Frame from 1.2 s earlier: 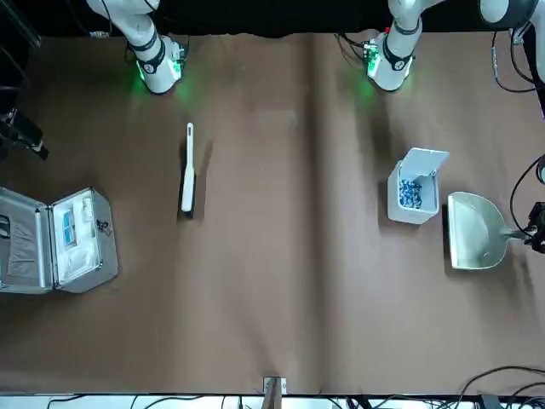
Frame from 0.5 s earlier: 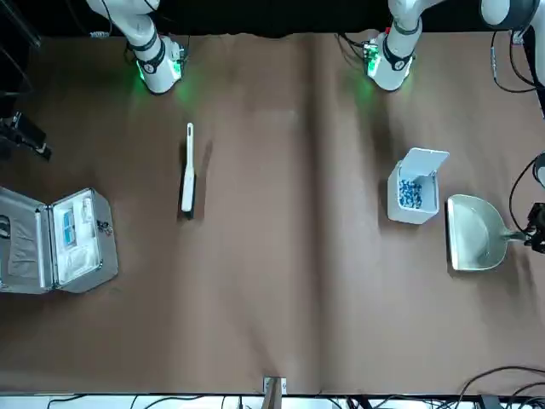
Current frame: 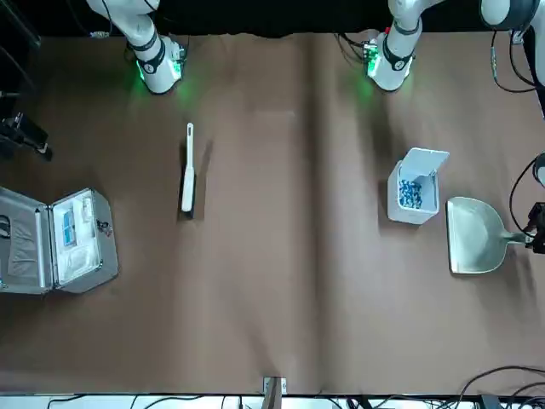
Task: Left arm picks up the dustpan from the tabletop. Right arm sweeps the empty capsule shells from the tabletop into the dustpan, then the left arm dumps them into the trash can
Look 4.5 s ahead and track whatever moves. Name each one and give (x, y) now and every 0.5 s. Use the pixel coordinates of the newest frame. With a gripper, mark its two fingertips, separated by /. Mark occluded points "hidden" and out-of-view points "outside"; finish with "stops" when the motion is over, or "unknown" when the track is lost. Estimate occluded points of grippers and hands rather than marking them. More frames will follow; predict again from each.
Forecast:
right gripper: (524, 230)/(525, 246) (531, 224)/(533, 251) (537, 218)/(539, 255) (528, 220)/(532, 252) (514, 207)/(521, 236) (495, 172)/(498, 199) (502, 160)/(505, 187) (505, 152)/(509, 179) (501, 152)/(505, 179) (496, 151)/(501, 177)

